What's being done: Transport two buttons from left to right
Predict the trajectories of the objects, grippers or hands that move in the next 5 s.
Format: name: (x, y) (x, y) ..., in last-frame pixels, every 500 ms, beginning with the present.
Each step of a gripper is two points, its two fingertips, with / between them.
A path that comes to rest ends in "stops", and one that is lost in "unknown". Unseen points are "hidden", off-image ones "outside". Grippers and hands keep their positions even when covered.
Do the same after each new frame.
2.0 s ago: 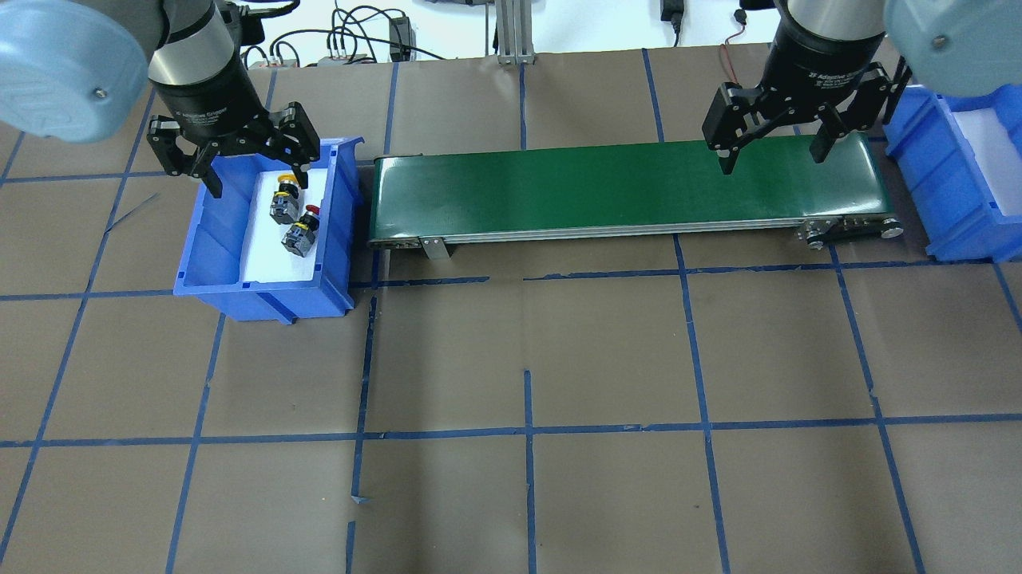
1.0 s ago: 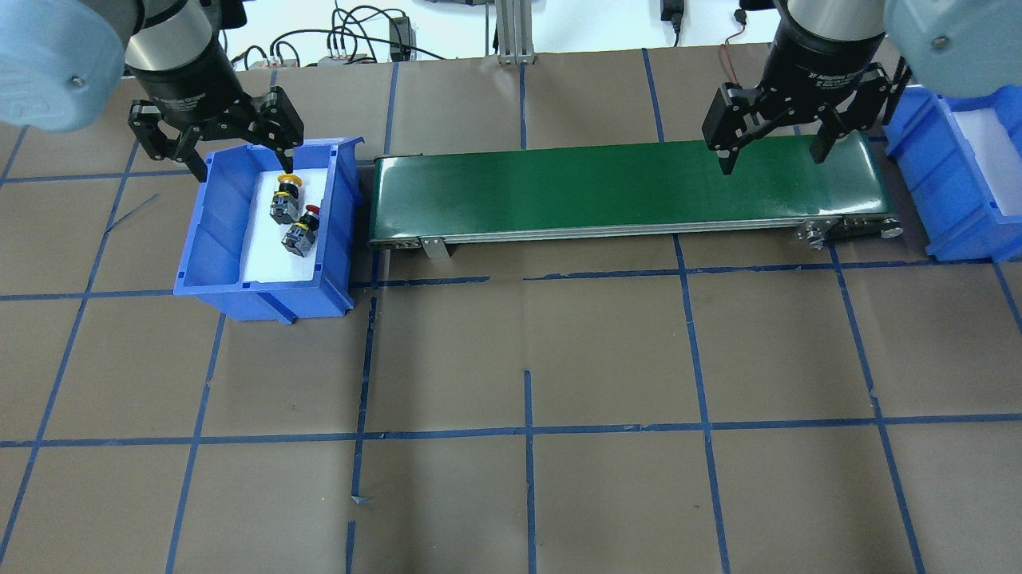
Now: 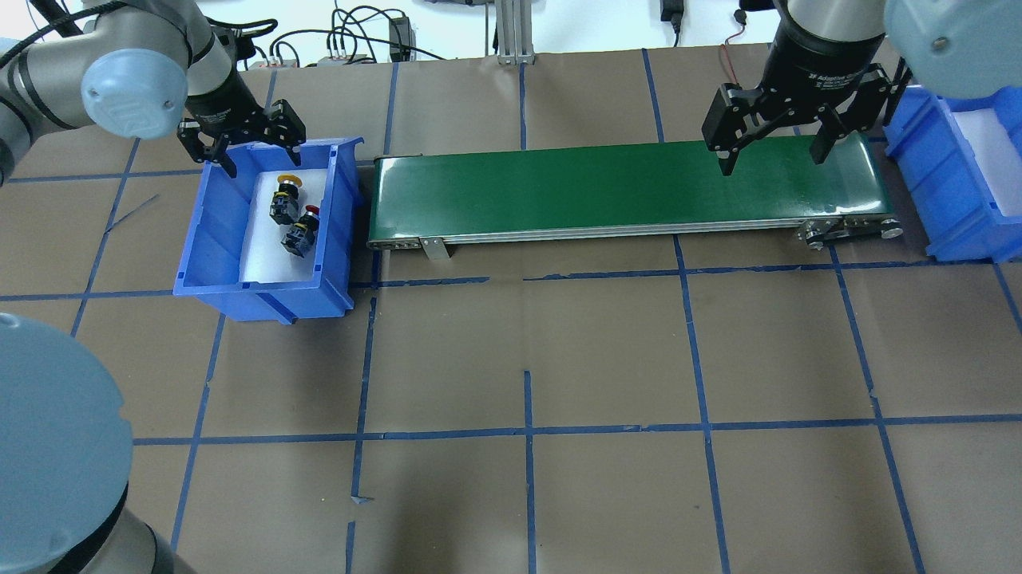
yellow-capped push button: (286, 199) (286, 199) (286, 199) (286, 199) (286, 199) (285, 196) (283, 171) stops
robot's left gripper: (236, 172)/(295, 161) (248, 177)/(304, 168) (258, 177)/(305, 172) (258, 188)/(302, 184) (265, 196)/(306, 192) (276, 194)/(299, 192) (263, 160)/(284, 158) (235, 117)/(258, 114) (242, 125)/(282, 120) (249, 132)/(300, 126) (253, 138)/(302, 133)

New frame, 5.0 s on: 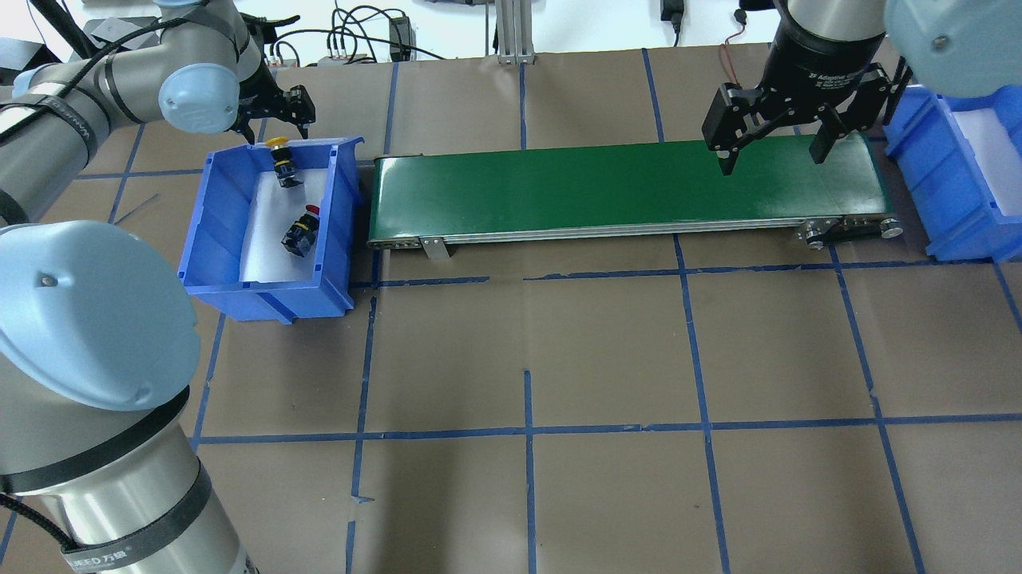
yellow-capped push button: (284, 163) (282, 158) (280, 153) (269, 133) (276, 108) (374, 133) (450, 158) (461, 164) (470, 169) (479, 168) (488, 168)
robot's left gripper: (253, 138)/(302, 133) (256, 143)/(302, 139) (267, 141)/(291, 139) (248, 117)/(274, 114) (258, 94)/(287, 89) (366, 114)/(393, 107) (427, 144)/(452, 137) (407, 145)/(459, 131) (318, 119)/(379, 110) (231, 131)/(293, 133) (230, 179)/(289, 186)

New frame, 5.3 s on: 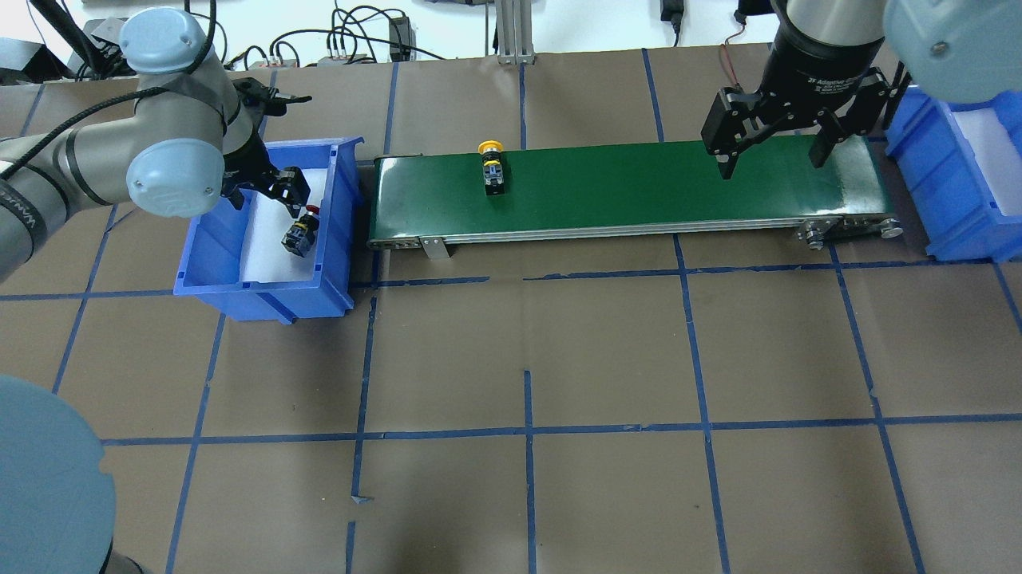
yellow-capped push button: (493, 167) (502, 167) (511, 167) (519, 166) (529, 166) (538, 166) (547, 165) (557, 163) (604, 144) (750, 115) (921, 108)
red-capped push button: (302, 231) (305, 231) (308, 231) (308, 231) (308, 231) (308, 231) (308, 231) (308, 231) (303, 230) (283, 211) (251, 174)
robot's left gripper: (241, 203)/(295, 211) (260, 221)/(307, 227) (270, 223)/(315, 228) (262, 216)/(308, 221) (255, 216)/(299, 218) (272, 216)/(315, 219) (282, 222)/(320, 225) (286, 226)/(320, 229) (289, 227)/(316, 229) (273, 208)/(291, 208) (241, 171)/(263, 168)
robot's right gripper: (727, 173)/(810, 163) (725, 178)/(808, 168) (677, 170)/(757, 160) (592, 164)/(661, 162) (554, 157)/(616, 162) (525, 176)/(582, 180) (526, 181)/(580, 186) (543, 185)/(570, 187) (586, 170)/(606, 170) (726, 132)/(748, 130) (920, 134)/(944, 131)

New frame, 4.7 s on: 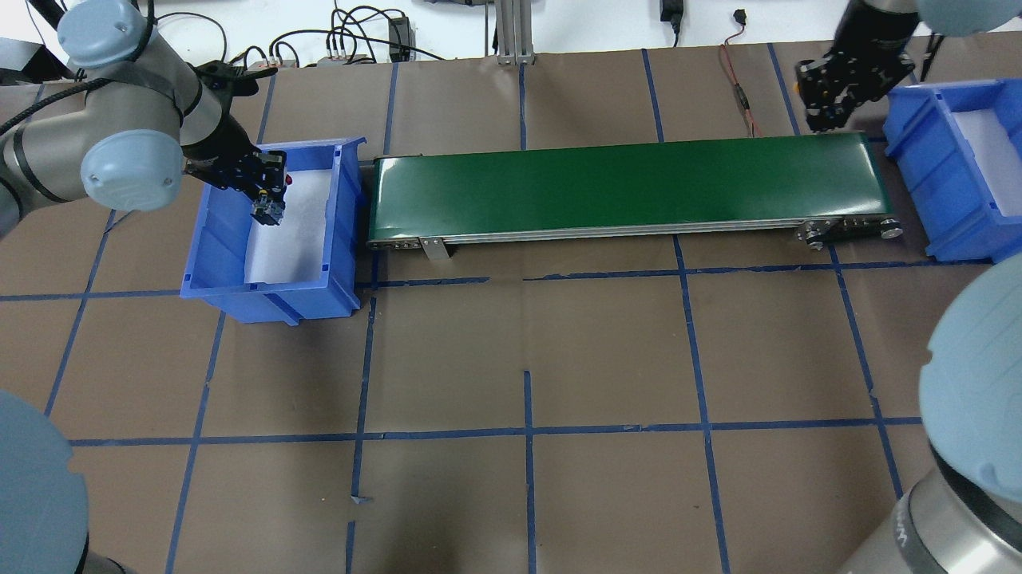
yellow-capped push button: (826, 102) (921, 108) hidden hidden hidden (1018, 157) (1009, 164) (1001, 168) (995, 177) stops
red-capped push button: (271, 199) (276, 161) (342, 147) (399, 177) (415, 206) (421, 204) (428, 204) (436, 203) (444, 203) (452, 201) (462, 201)
robot's left gripper: (260, 196)/(280, 196) (242, 145)/(264, 141) (334, 146)/(356, 139) (390, 166)/(412, 159) (362, 159)/(418, 142) (277, 130)/(342, 117) (158, 114)/(239, 113) (141, 160)/(225, 162) (162, 189)/(241, 191) (182, 190)/(258, 189) (195, 178)/(269, 175)
robot's right gripper: (814, 127)/(837, 124) (1000, 148)/outside outside outside outside outside (1017, 187)/outside (1006, 189)/outside (1002, 190)/outside (1003, 186)/outside (1019, 147)/outside

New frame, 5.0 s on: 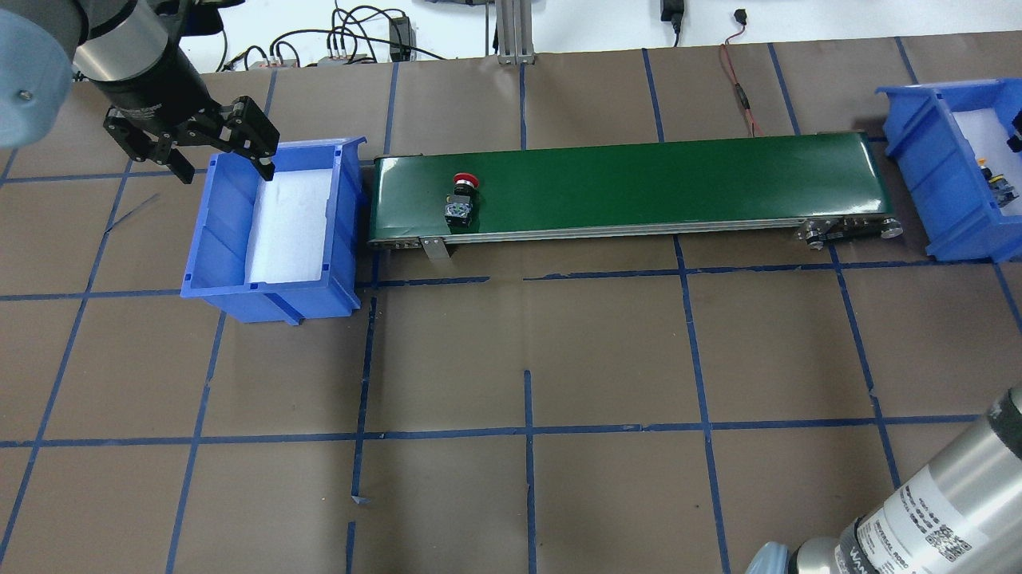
red-capped push button: (462, 201) (469, 199) (477, 199) (486, 198) (493, 198) (502, 198) (510, 197) (517, 196) (525, 196) (533, 196) (541, 195)
robot's right gripper: (1019, 147)/outside (984, 89)/outside (902, 57)/(964, 40) (791, 47)/(858, 34) (725, 52)/(794, 46) (720, 60)/(788, 55) (714, 97)/(783, 93) (665, 131)/(733, 131) (650, 139)/(717, 144) (619, 153)/(686, 157) (591, 164)/(655, 172)

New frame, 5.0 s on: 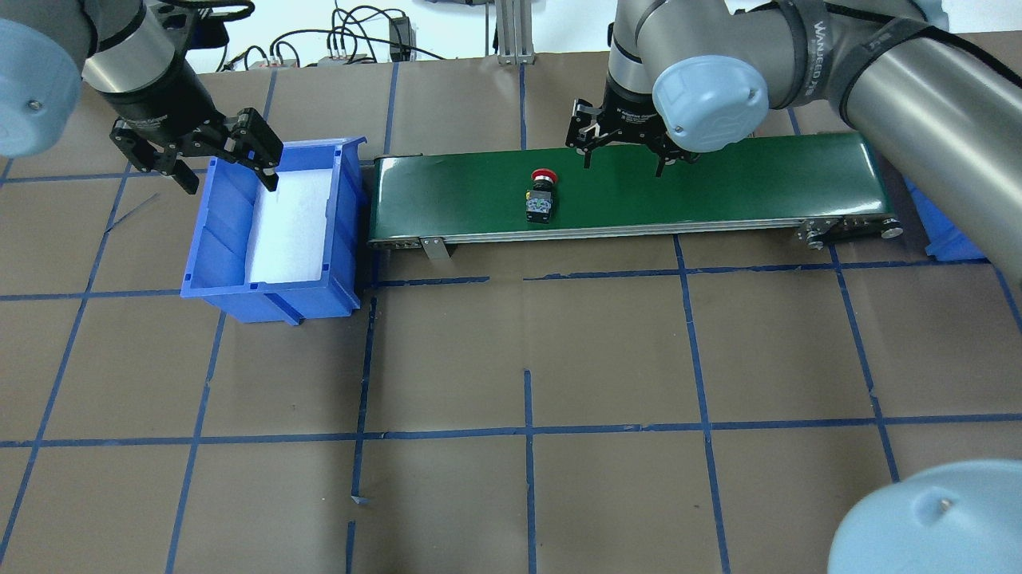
red-capped push button: (541, 195) (549, 195) (557, 195) (565, 195) (571, 194) (580, 193) (588, 193) (595, 188) (636, 166) (754, 142) (889, 134)
robot's right gripper: (591, 164)/(655, 172) (579, 166)/(639, 177) (564, 174)/(622, 186) (558, 177)/(614, 189) (557, 177)/(612, 190) (559, 182)/(610, 193) (565, 189)/(608, 197) (578, 193)/(603, 198) (623, 165)/(649, 167) (737, 132)/(766, 131) (870, 131)/(900, 128)

